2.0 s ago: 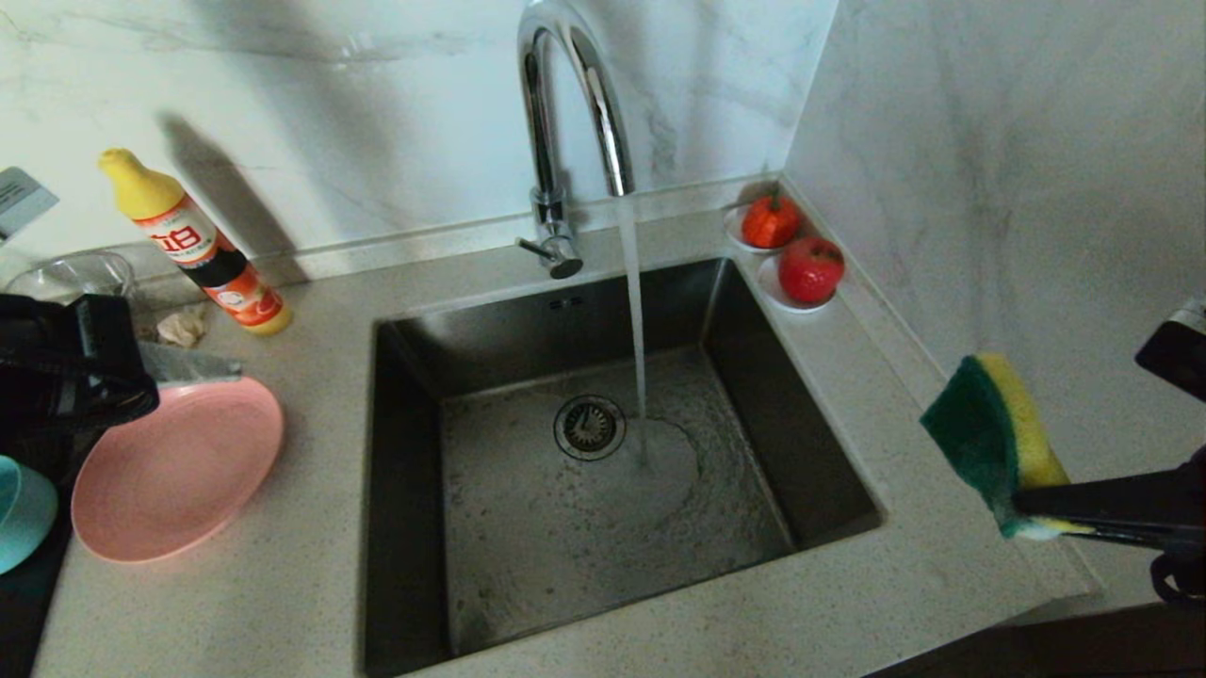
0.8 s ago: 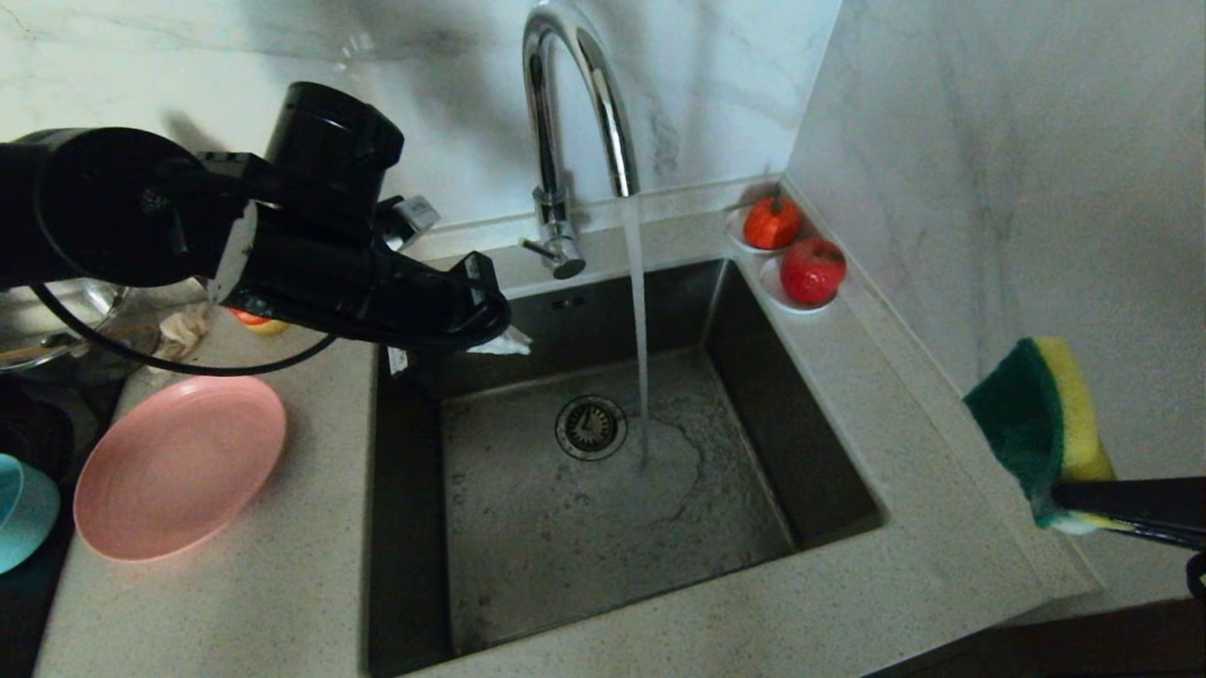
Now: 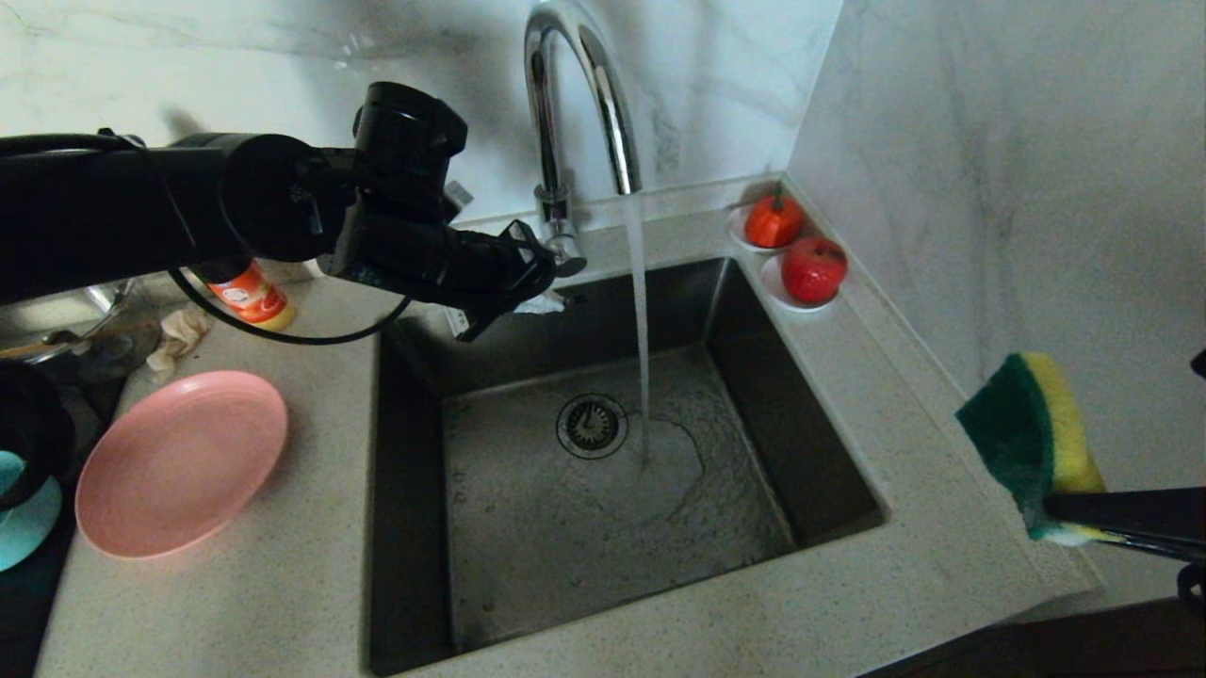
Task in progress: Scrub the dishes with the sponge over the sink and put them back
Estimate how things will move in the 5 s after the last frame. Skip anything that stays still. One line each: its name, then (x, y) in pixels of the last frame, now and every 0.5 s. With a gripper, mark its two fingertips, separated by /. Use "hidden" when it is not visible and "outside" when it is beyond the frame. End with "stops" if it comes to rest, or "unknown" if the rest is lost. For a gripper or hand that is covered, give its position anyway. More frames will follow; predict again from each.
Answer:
yellow and green sponge: (1031, 448) (1015, 466) (973, 441) (933, 382) (924, 368) (923, 367) (921, 366) (916, 371) (913, 372) (931, 369) (976, 377)
robot's left gripper: (553, 309)/(554, 309) (554, 303)/(555, 303) (548, 294)/(549, 294) (542, 280)/(543, 279) (536, 262)/(537, 261) (535, 245)/(536, 244) (531, 241)/(532, 240) (515, 221)/(516, 220) (501, 223)/(502, 222) (348, 193)/(350, 193) (51, 254)/(54, 254)
robot's right gripper: (1086, 478)/(1085, 479) (1057, 513)/(1055, 515) (1010, 502)/(1009, 503) (961, 427)/(960, 429) (952, 426)/(950, 427) (957, 415)/(955, 416) (952, 421)/(951, 422) (947, 426)/(946, 427) (942, 426)/(941, 427) (958, 423)/(957, 423) (1003, 430)/(1002, 431)

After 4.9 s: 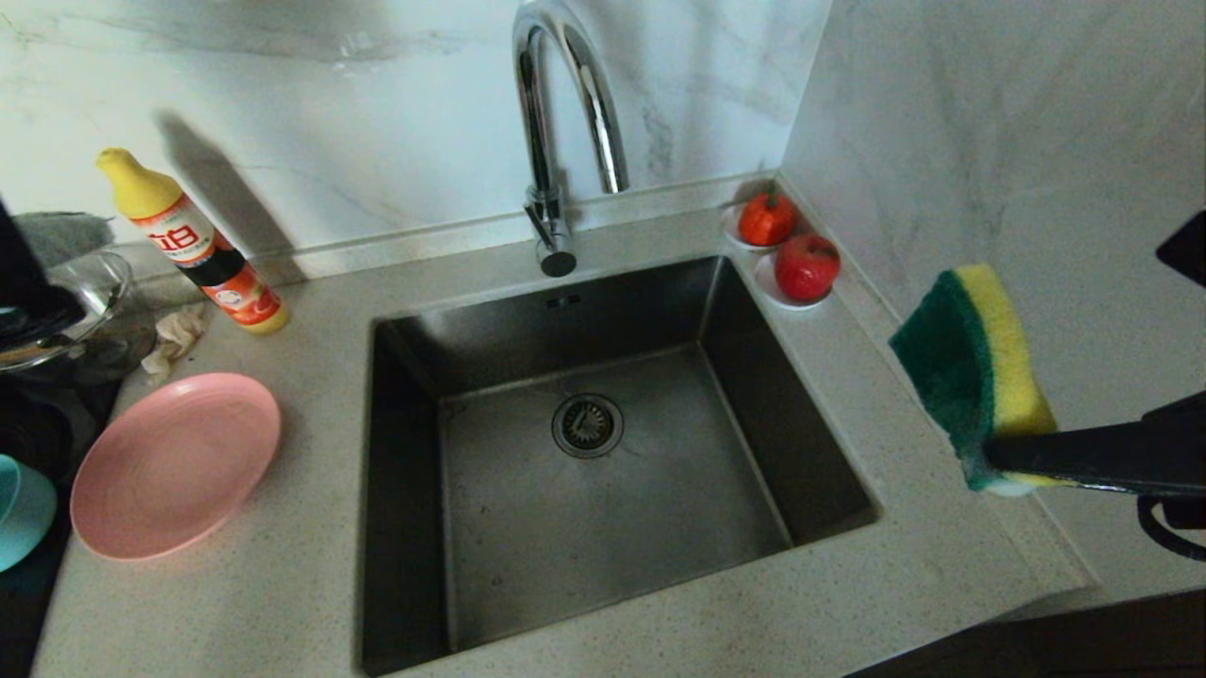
yellow and green sponge: (974, 377) (988, 377) (1001, 377) (1013, 379) (1016, 390) (1011, 442) (1025, 524) (1013, 546) (987, 563) (958, 574) (947, 575)
robot's left gripper: (99, 234)/(102, 234) outside outside outside outside stops
robot's right gripper: (998, 433)/(997, 434) (1020, 423)/(1019, 424) (1031, 423)/(1030, 424) (1036, 434)/(1034, 434) (1017, 427)/(1017, 428) (1018, 498)/(1019, 497) (1064, 592)/(1066, 590) (1054, 595)/(1056, 594) (1028, 612)/(1031, 611) (989, 614)/(991, 613) (976, 635)/(978, 634)

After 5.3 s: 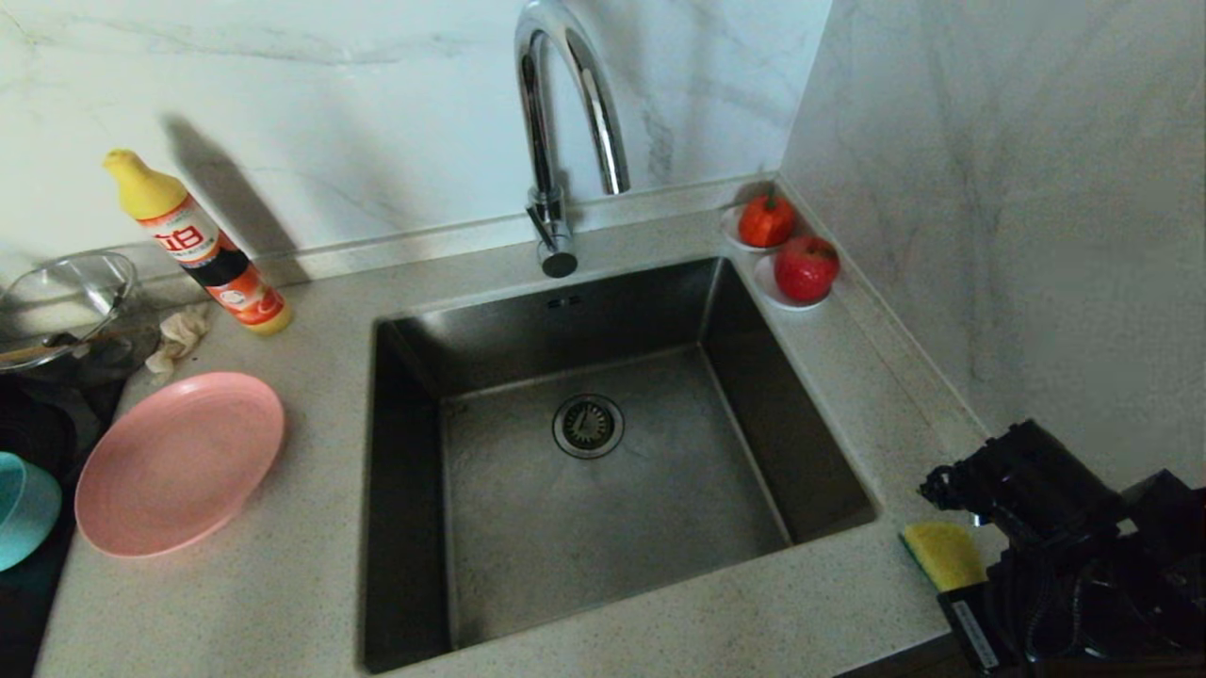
yellow and green sponge: (950, 571) (939, 546) (932, 534) stops
robot's right gripper: (973, 616)/(976, 616) (960, 584)/(962, 584) (941, 576)/(969, 571) (912, 558)/(990, 547) (911, 543)/(1014, 518) (998, 567)/(1062, 530) (1088, 556)/(1089, 554) outside outside outside outside

